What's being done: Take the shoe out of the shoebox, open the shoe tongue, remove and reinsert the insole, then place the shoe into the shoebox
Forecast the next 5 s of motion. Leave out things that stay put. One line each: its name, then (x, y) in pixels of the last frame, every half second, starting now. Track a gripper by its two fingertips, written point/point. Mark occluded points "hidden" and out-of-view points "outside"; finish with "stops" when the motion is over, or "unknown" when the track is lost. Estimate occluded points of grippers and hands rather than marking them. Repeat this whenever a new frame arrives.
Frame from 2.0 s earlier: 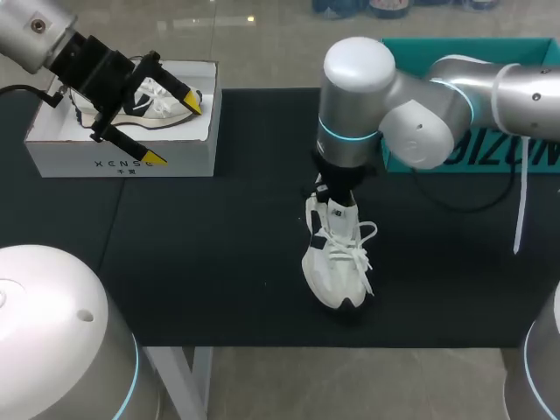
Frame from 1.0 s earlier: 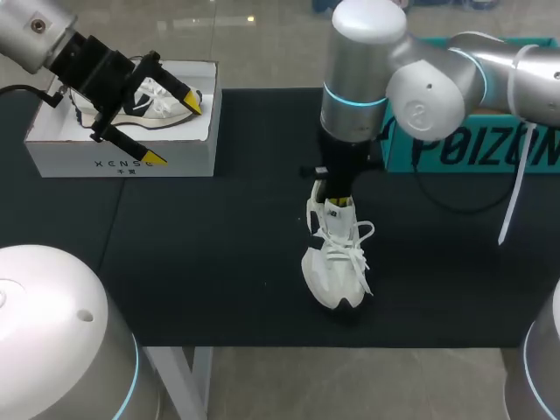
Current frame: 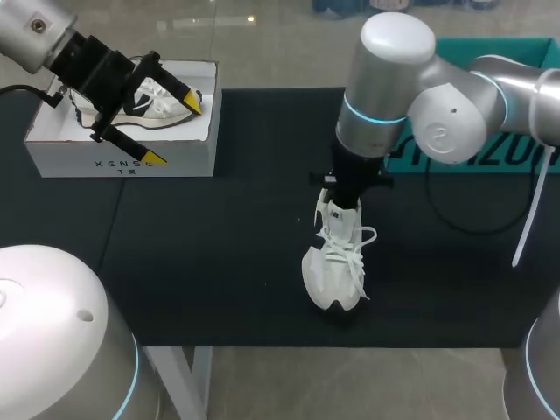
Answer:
robot's right gripper: (339, 216)/(339, 216) (334, 215)/(334, 215) (320, 218)/(347, 218) (313, 216)/(355, 217) (314, 208)/(356, 209) (314, 209)/(357, 209) (315, 199)/(358, 198) (322, 190)/(367, 188) (342, 219)/(357, 217) (343, 219)/(343, 219) (345, 208)/(345, 208)

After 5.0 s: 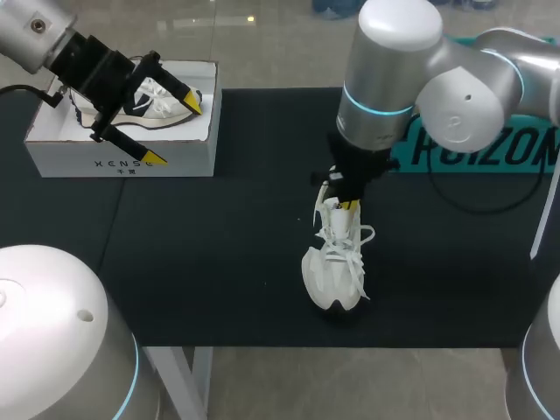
robot's right gripper: (345, 208)/(345, 208) (332, 208)/(360, 202) (327, 210)/(368, 198) (333, 217)/(362, 189) (342, 217)/(370, 191) (348, 211)/(364, 178) (354, 191)/(361, 158) (344, 182)/(351, 150) (338, 189)/(343, 159) (338, 189)/(341, 165) (340, 188)/(343, 166)

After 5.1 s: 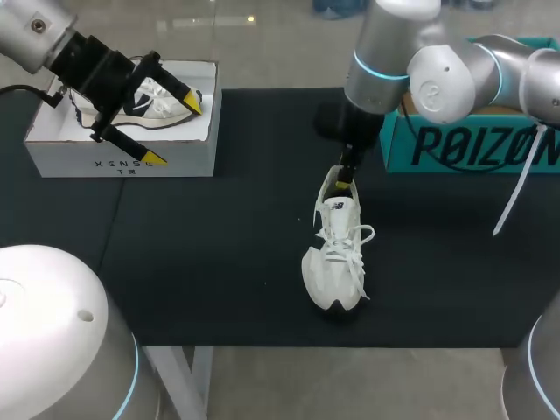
white sneaker: (336, 242) (343, 241) (349, 239) (350, 206) (351, 173) (356, 139) (377, 104) (399, 68) (418, 49) (436, 54) (454, 59)
robot's right gripper: (341, 188)/(344, 168) (343, 181)/(343, 178) (346, 179)/(348, 176) (361, 108)/(363, 105) (381, 76)/(384, 73) (385, 68)/(388, 65) (435, 17)/(439, 16) (470, 16)/(474, 16) (504, 19)/(509, 19) (536, 20)/(540, 21) (531, 38)/(535, 38)

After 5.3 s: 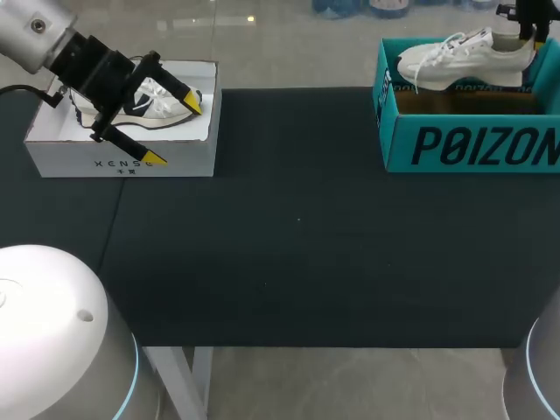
white sneaker: (465, 62) (463, 67) (463, 67) (473, 44) (487, 19) (487, 19) (490, 24) (498, 53) (487, 83) (484, 93) (480, 103)
robot's right gripper: (530, 46)/(534, 47) (526, 57)/(529, 57) (525, 54)/(529, 55) (542, 23)/(546, 24) outside outside outside outside outside (558, 80)/outside (553, 93)/(557, 94)

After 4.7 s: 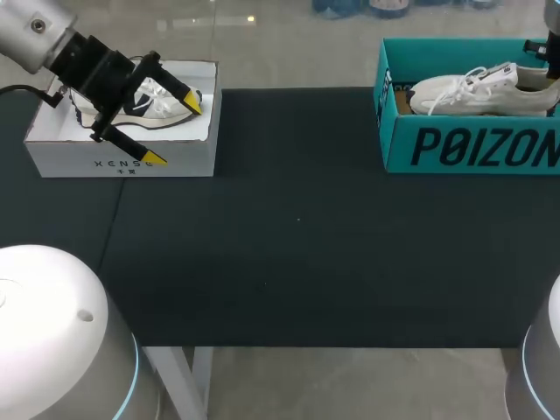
white sneaker: (483, 96) (478, 107) (475, 119) (473, 126) stops
robot's left gripper: (197, 118)/(166, 163) (197, 118)/(166, 163) (197, 118)/(166, 163) (197, 118)/(166, 163) (197, 118)/(166, 163) (197, 118)/(166, 163) (182, 105)/(150, 148) (115, 96)/(71, 123) (111, 106)/(63, 125) (110, 108)/(62, 126) (81, 109)/(31, 121)
robot's right gripper: (558, 85)/outside (547, 100)/(551, 101) (537, 122)/(540, 122) (533, 116)/(543, 118) (530, 83)/outside (533, 77)/outside stops

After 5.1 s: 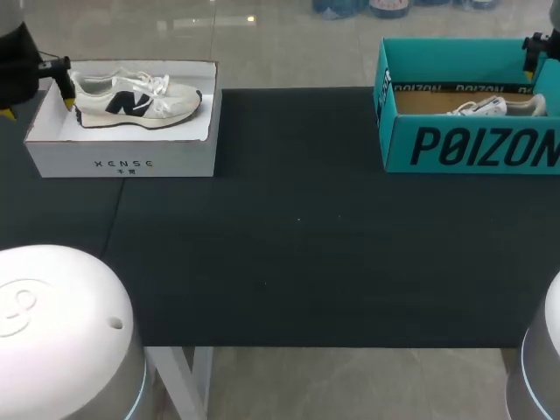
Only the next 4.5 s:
robot's left gripper: (68, 108)/(18, 117) (48, 105)/(5, 104) (45, 93)/(6, 87) (48, 87)/(9, 81) (49, 79)/(9, 72) (67, 73)/(29, 70) (86, 72)/(50, 71) (86, 79)/(50, 79) (91, 81)/(55, 81) (94, 84)/(59, 84)

